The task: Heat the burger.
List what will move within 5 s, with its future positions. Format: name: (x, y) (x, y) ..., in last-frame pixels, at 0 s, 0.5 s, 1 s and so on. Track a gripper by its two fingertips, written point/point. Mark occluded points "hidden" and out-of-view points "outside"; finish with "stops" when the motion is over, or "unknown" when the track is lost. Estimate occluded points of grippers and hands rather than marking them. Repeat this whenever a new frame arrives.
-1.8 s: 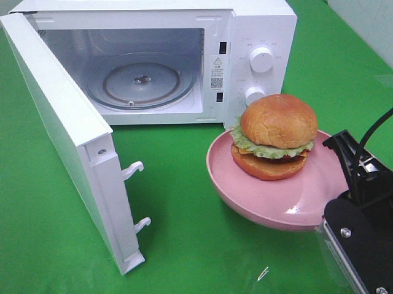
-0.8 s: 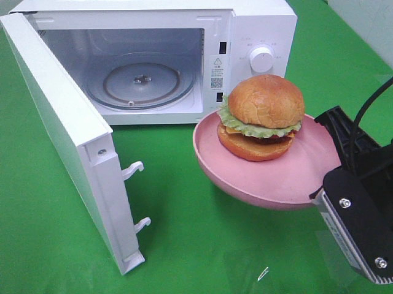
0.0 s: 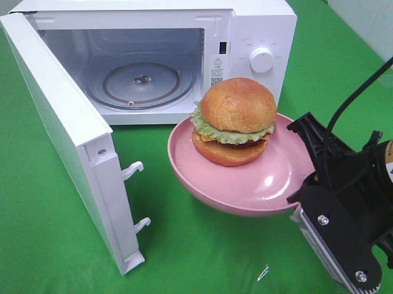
pink plate: (241, 162) (216, 154) (198, 144) (176, 140) (163, 127) (155, 120) (144, 113) (136, 109) (132, 105) (131, 103) (134, 100)
burger with lettuce: (234, 122) (209, 117) (193, 109) (173, 105) (161, 93) (155, 87) (144, 81) (134, 78) (130, 76) (130, 75) (134, 74)
right gripper: (302, 184)/(306, 198) (273, 174)/(276, 189) (247, 158)/(251, 173) (220, 151)/(223, 165) (201, 134)/(205, 147) (192, 125)/(196, 138) (179, 117)/(183, 130) (170, 112)/(174, 125) (164, 109)/(168, 121) (162, 107)/(166, 119) (161, 104)/(165, 116)

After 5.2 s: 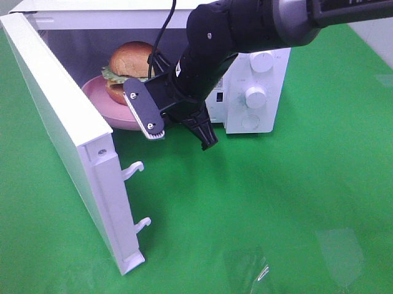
pink plate: (135, 99) (141, 93) (146, 88) (150, 86) (146, 86) (144, 87) stops
burger with lettuce: (135, 73) (143, 69) (149, 65) (153, 62) (149, 62) (147, 62) stops
right gripper: (161, 103)/(165, 115) (160, 99)/(163, 111) (160, 97)/(163, 108) (161, 96)/(163, 107) (158, 96)/(160, 108) (154, 92)/(157, 110) (154, 85)/(158, 113) (160, 83)/(163, 118) (180, 99)/(178, 132) (200, 116)/(193, 146) (241, 126)/(233, 158)

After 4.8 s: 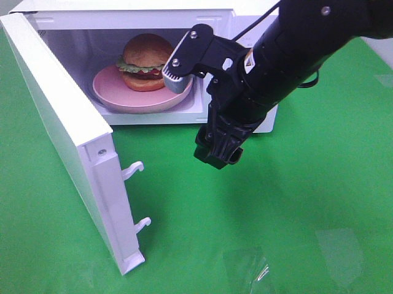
right gripper: (212, 126)/(201, 154) (284, 126)/(279, 164) outside outside outside outside outside outside outside outside outside

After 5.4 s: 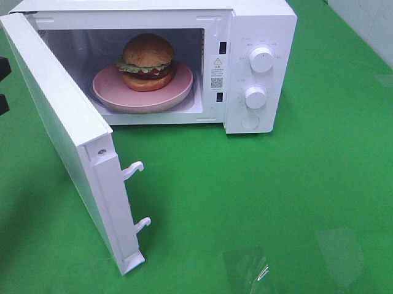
white microwave door: (74, 134) (93, 113) (112, 93) (128, 77) stops
left gripper: (9, 65)/(7, 104) (64, 65)/(67, 100) (120, 64)/(126, 96) (179, 67)/(188, 96) (214, 64)/(226, 91) (208, 69)/(221, 93) (152, 104)/(161, 132) (108, 132)/(113, 163) outside outside outside

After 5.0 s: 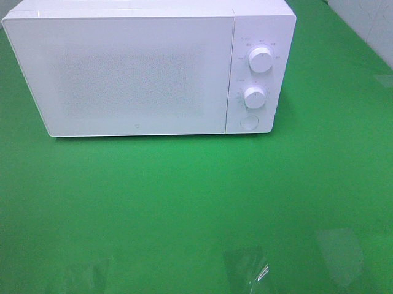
right gripper: outside outside outside outside outside outside (346, 92)/(379, 100) (278, 97)/(323, 102) (237, 93)/(286, 96) (228, 96)/(282, 96) (230, 96)/(284, 96)

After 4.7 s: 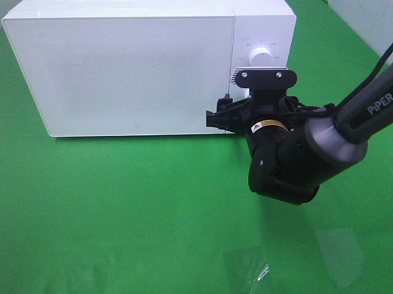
right gripper: (227, 97)/(282, 97) (231, 96)/(284, 96) (229, 95)/(280, 96) (236, 94)/(273, 97) (245, 92)/(265, 100) (255, 87)/(257, 107) (257, 86)/(253, 108) (257, 85)/(253, 109) (258, 84)/(253, 110) (258, 82)/(252, 111) (243, 94)/(231, 122)

